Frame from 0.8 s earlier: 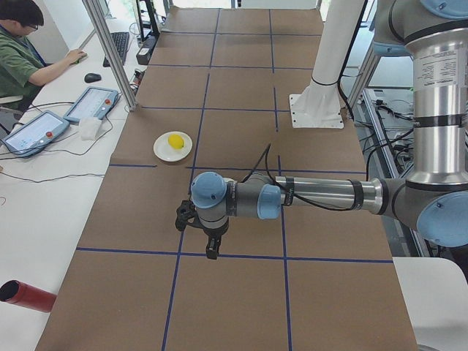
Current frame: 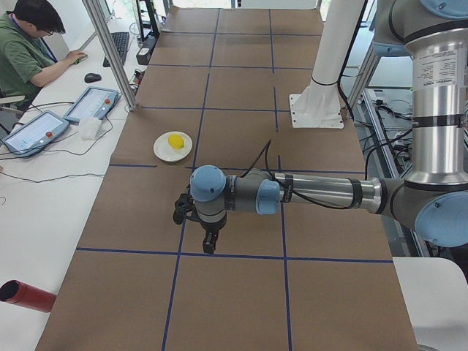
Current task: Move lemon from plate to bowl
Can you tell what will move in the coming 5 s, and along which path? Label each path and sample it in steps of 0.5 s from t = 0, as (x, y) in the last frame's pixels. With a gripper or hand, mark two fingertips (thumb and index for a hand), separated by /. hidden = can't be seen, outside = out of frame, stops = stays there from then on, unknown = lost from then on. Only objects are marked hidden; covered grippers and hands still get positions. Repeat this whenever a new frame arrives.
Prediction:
black robot gripper: (208, 253)/(211, 246) (190, 233)/(192, 226) (170, 195)/(173, 188) (151, 155)/(154, 149) (158, 151)/(161, 145) (164, 148)/(167, 142) (167, 149)/(170, 143) (170, 150)/(174, 143) stops
human hand on the left: (80, 53)/(87, 54) (80, 53)/(88, 54) (81, 53)/(88, 54) (81, 53)/(88, 54) (80, 51)/(87, 53) (79, 50)/(84, 53) (75, 48)/(80, 51) (71, 46)/(76, 50) (73, 49)/(78, 54) stops
human hand on the right: outside outside outside outside outside (42, 47)/(49, 52) (51, 54)/(56, 59) (60, 61)/(63, 67) (63, 65)/(65, 70) stops

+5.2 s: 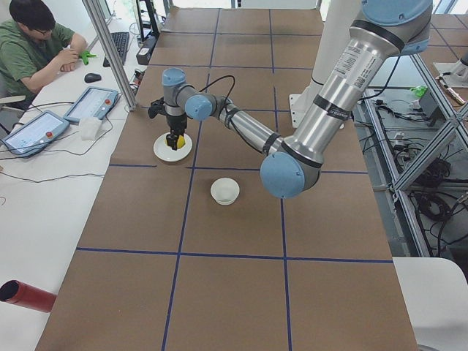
yellow lemon: (177, 141) (195, 156) (213, 170) (222, 180) (223, 185) (225, 187) (227, 189) stops
black robot gripper: (173, 149)/(175, 142) (196, 164)/(197, 157) (218, 180)/(219, 172) (228, 189)/(229, 181) (228, 193)/(229, 185) (229, 194)/(229, 186) (229, 195)/(230, 187) (218, 196)/(220, 189) (214, 224)/(217, 217) (211, 254)/(214, 247) (211, 261)/(213, 255)

